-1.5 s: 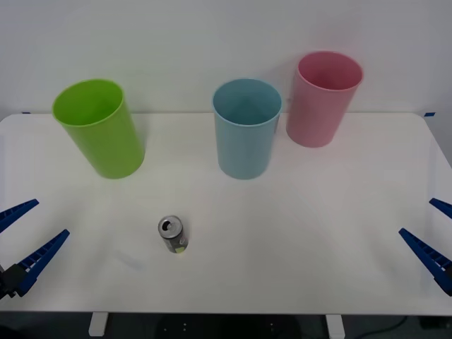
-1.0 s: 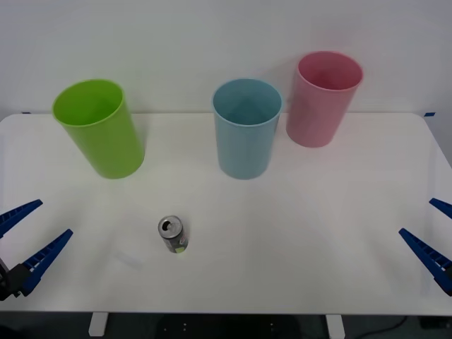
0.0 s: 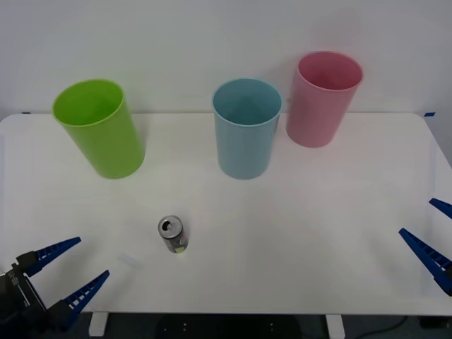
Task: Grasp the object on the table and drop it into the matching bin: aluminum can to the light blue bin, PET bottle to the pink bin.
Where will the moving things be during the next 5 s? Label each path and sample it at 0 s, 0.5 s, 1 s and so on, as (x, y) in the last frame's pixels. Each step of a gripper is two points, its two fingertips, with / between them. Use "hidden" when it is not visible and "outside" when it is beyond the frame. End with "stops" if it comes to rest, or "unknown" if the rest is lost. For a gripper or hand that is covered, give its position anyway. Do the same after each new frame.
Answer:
black aluminum soda can: (173, 234) (173, 234) (173, 234) (173, 234) (173, 234) (173, 234) (173, 234) (173, 234) (174, 237) (176, 229) (172, 215)
robot's left gripper: (103, 272)/(77, 241) (129, 276)/(101, 245) (147, 266)/(120, 237) (164, 258)/(137, 228) (179, 254)/(154, 224) (189, 248)/(165, 217) (195, 246)/(170, 215) (196, 244)/(177, 219) (187, 233)/(186, 230) (188, 226)/(186, 224) (184, 210)/(182, 208)

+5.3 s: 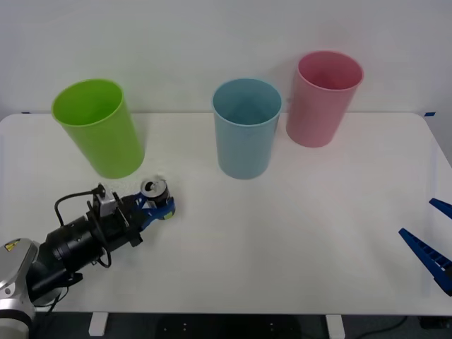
black aluminum soda can: (158, 198) (148, 169) (138, 126) (146, 96) (181, 81) (210, 70) (228, 61) (247, 52) hidden hidden hidden
robot's left gripper: (172, 194)/(170, 191) (161, 164)/(160, 161) (152, 122)/(150, 119) (158, 91)/(156, 88) (200, 78)/(199, 76) (226, 67)/(224, 65) (245, 57)/(243, 55) (258, 50)/(256, 48) (264, 51)/(261, 49) (276, 60)/(252, 37) (278, 61)/(250, 36)

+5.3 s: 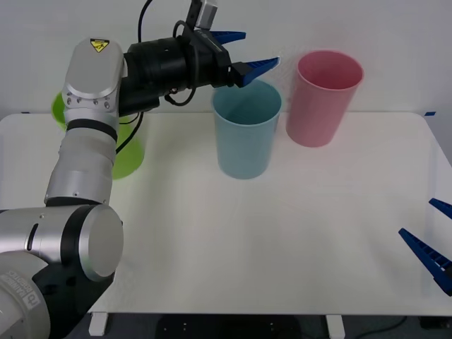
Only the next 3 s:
robot's left gripper: (276, 58)/(247, 35) (226, 73)/(203, 51) (173, 98)/(151, 75) (117, 129)/(93, 103) (85, 153)/(60, 127) (70, 180)/(44, 154) (51, 188)/(23, 165)

